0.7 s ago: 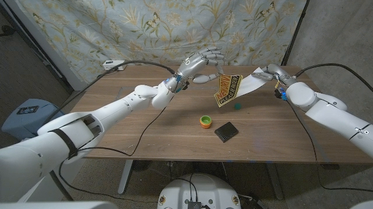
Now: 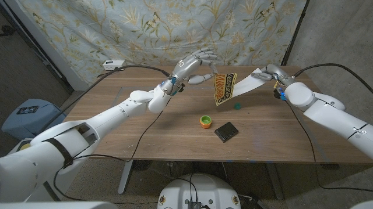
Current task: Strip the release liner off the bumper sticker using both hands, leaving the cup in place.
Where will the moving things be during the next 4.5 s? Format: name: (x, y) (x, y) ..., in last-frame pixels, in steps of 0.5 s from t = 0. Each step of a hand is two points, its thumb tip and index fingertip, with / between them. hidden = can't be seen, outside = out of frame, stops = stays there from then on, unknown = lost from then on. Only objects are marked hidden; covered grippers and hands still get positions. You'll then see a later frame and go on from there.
yellow bumper sticker: (224, 88) (219, 88) (212, 89) (208, 91) (206, 90) (202, 87) (197, 85) (193, 83) (190, 83) (187, 82)
white release liner: (241, 88) (235, 92) (226, 97) (214, 103) (213, 102) (212, 102) (209, 102) (206, 105) stops
left hand: (213, 74)/(217, 73) (210, 73)/(216, 68) (207, 71)/(213, 63) (204, 71)/(209, 63) (200, 70)/(203, 63) (195, 68)/(195, 62) (189, 66)/(189, 60) (185, 64)/(184, 59) (182, 64)/(181, 59) (178, 65)/(178, 59)
right hand: (252, 74)/(255, 74) (252, 74)/(254, 77) (253, 73)/(254, 80) (254, 73)/(254, 80) (255, 73)/(255, 80) (255, 73)/(255, 80) (254, 73)/(254, 80) (253, 73)/(253, 80) (252, 75)/(251, 81) (250, 76)/(249, 82)

